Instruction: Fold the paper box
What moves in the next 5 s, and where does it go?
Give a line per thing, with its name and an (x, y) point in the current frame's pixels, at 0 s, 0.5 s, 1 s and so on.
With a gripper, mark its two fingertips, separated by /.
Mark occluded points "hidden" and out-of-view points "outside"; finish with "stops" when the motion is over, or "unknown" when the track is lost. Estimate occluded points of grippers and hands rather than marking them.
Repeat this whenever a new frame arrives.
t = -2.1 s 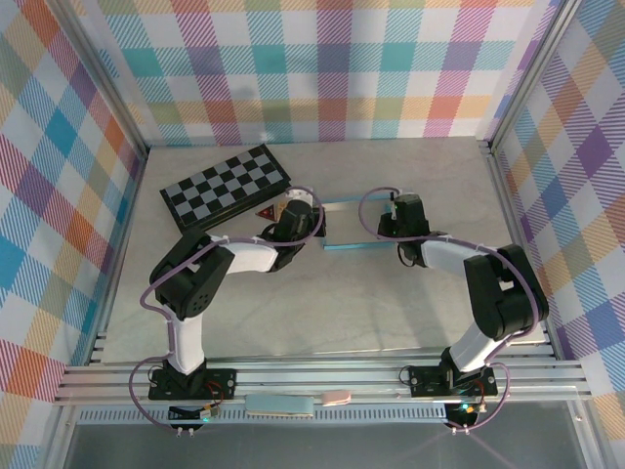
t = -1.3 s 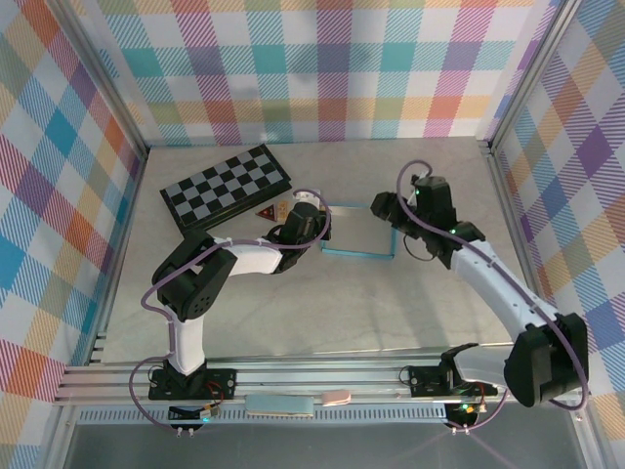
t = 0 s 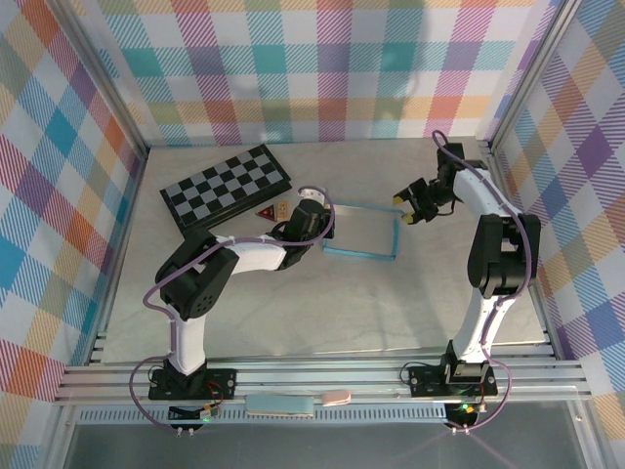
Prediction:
robot's left gripper: (328, 212)/(328, 212) (330, 211)/(330, 211) (330, 212)/(330, 212) (331, 230)/(332, 230) (329, 238)/(337, 239) (320, 259)/(331, 258) (310, 231)/(322, 229) (317, 204)/(329, 203) (322, 214)/(333, 214) (325, 220)/(332, 219) (322, 223)/(333, 223)
robot's right gripper: (394, 205)/(400, 217) (393, 210)/(398, 219) (394, 215)/(397, 221) (394, 224)/(397, 228) (394, 226)/(397, 230) (392, 227)/(395, 230) (392, 227)/(395, 230) (392, 227)/(395, 230) (392, 228)/(395, 232) (391, 229)/(402, 238) (391, 231)/(401, 238)

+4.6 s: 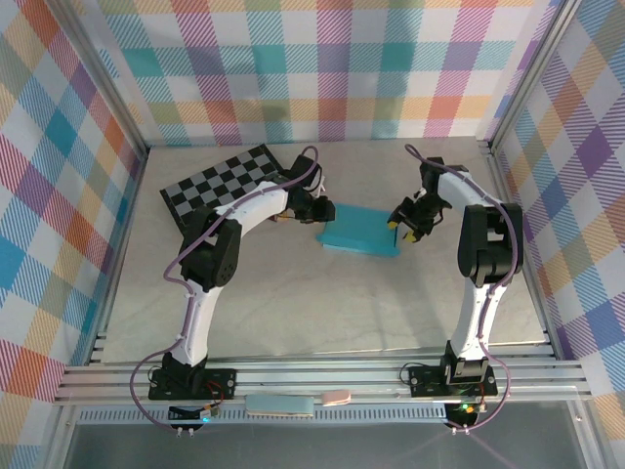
blue paper box: (360, 230) (361, 233) (360, 235) (360, 235) (357, 240) (347, 254) (340, 262) (339, 263) (335, 262) (332, 255) (335, 246)
robot's left gripper: (325, 221)/(332, 220) (322, 224)/(332, 223) (324, 231)/(332, 230) (328, 231)/(331, 230) (328, 233)/(328, 233) (310, 255)/(310, 255) (305, 260)/(305, 260) (302, 261)/(302, 261) (297, 261)/(297, 261) (285, 257)/(293, 255) (327, 238)/(335, 250)
robot's right gripper: (391, 229)/(403, 238) (391, 231)/(400, 238) (391, 235)/(399, 240) (390, 236)/(395, 239) (392, 238)/(393, 239) (377, 257)/(377, 257) (368, 257)/(377, 262) (367, 248)/(383, 259) (354, 258)/(370, 270) (347, 249)/(353, 260) (354, 231)/(359, 243)

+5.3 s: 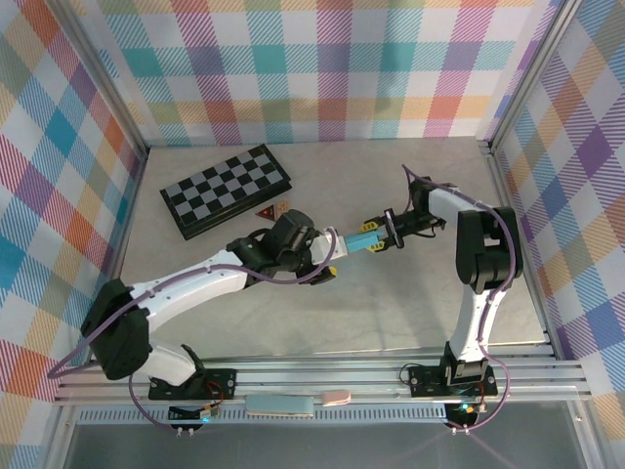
blue paper box: (342, 248) (343, 250) (341, 249) (327, 260) (318, 266) stops
robot's left gripper: (326, 248)/(333, 270) (333, 245)/(338, 266) (338, 244)/(341, 255) (318, 258)/(320, 268) (313, 260)/(316, 271) (312, 259)/(314, 270) stops
robot's right gripper: (359, 235)/(363, 246) (360, 238)/(364, 249) (361, 235)/(368, 256) (392, 214)/(402, 230) (370, 237)/(382, 235) (361, 252)/(371, 245) (355, 251)/(365, 242) (353, 249)/(359, 243) (353, 243)/(357, 240) stops

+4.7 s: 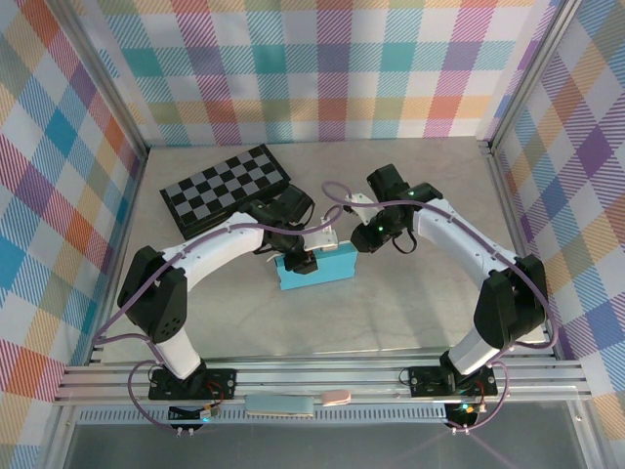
robot's left gripper: (311, 255)/(313, 266) (311, 255)/(314, 266) (313, 253)/(316, 265) (313, 252)/(316, 264) (312, 250)/(317, 264) (312, 250)/(316, 264) (312, 250)/(317, 263) (315, 232)/(325, 249) (281, 216)/(292, 222) (252, 250)/(267, 256) (261, 252)/(275, 257)

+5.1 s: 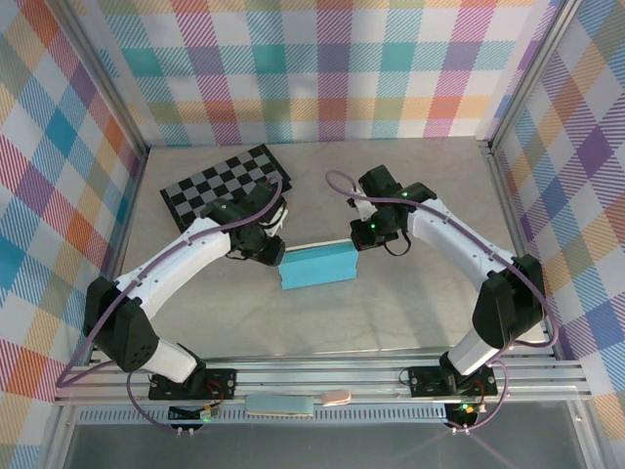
blue paper box: (317, 264) (317, 264) (318, 262) (321, 263) (322, 266) (323, 265) (325, 264) (328, 263) (330, 262) (331, 256) (334, 252)
robot's left gripper: (263, 252)/(275, 256) (268, 252)/(275, 255) (275, 250)/(276, 251) (278, 252)/(278, 252) (280, 253)/(280, 253) (282, 252)/(282, 252) (286, 247)/(286, 247) (290, 244)/(290, 244) (293, 242)/(293, 242) (297, 233)/(297, 233) (298, 229)/(298, 229)
robot's right gripper: (357, 244)/(357, 244) (357, 244)/(357, 244) (358, 244)/(358, 244) (359, 244)/(359, 244) (360, 245)/(360, 245) (361, 246)/(361, 246) (364, 245)/(364, 245) (367, 245)/(367, 245) (369, 244)/(370, 244) (372, 242)/(372, 242) (374, 236)/(374, 236)

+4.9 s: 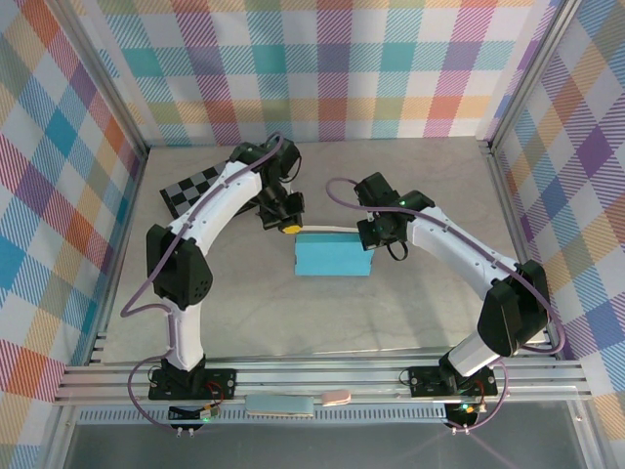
blue paper box: (334, 252) (334, 250) (334, 250) (334, 251) (332, 257) (330, 256) (330, 256) (334, 257) (338, 258) (342, 259) (346, 260)
robot's left gripper: (297, 231)/(297, 231) (300, 227)/(300, 227) (300, 227)/(300, 227) (300, 231)/(300, 231) (291, 243)/(299, 241) (289, 242)/(293, 241) (292, 242)/(292, 242) (298, 243)/(298, 243) (298, 243)/(298, 243) (297, 254)/(297, 254) (301, 248)/(301, 248)

